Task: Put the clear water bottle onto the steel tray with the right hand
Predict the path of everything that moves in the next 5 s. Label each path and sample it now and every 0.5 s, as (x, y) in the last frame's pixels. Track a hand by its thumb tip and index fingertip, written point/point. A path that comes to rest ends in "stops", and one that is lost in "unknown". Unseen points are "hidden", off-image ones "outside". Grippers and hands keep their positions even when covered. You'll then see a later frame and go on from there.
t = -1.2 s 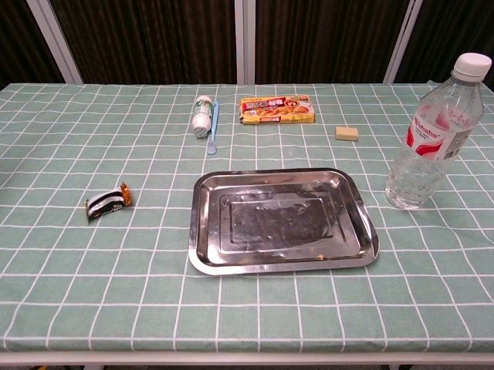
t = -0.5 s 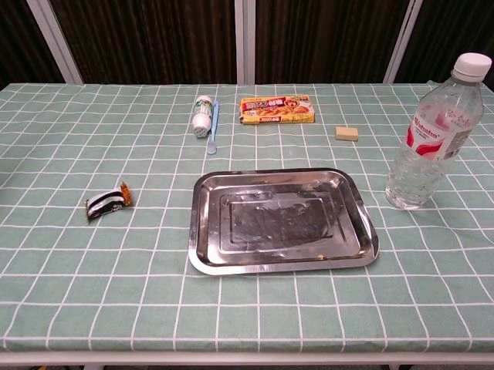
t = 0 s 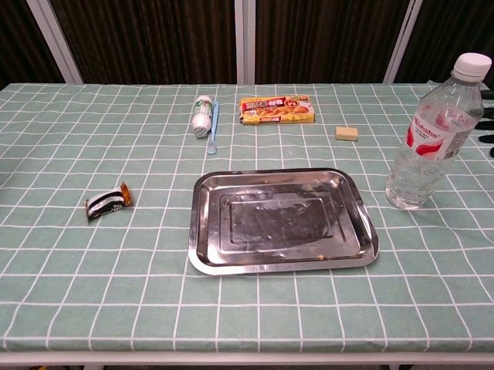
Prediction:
clear water bottle: (436, 136) (435, 136) (431, 117) (436, 47) (452, 71) (445, 79) (472, 68) (475, 55) (479, 68) (294, 118) (297, 157)
right robot hand: (490, 153)/(474, 95) (420, 159)/(406, 101) (399, 132)/(402, 96) (400, 53)/(405, 23) (413, 83)/(419, 57) (406, 84)/(414, 60) (437, 74)/(447, 48) (443, 58)/(453, 30) (445, 75)/(452, 48) (258, 137)/(261, 107) (277, 180)/(253, 129)

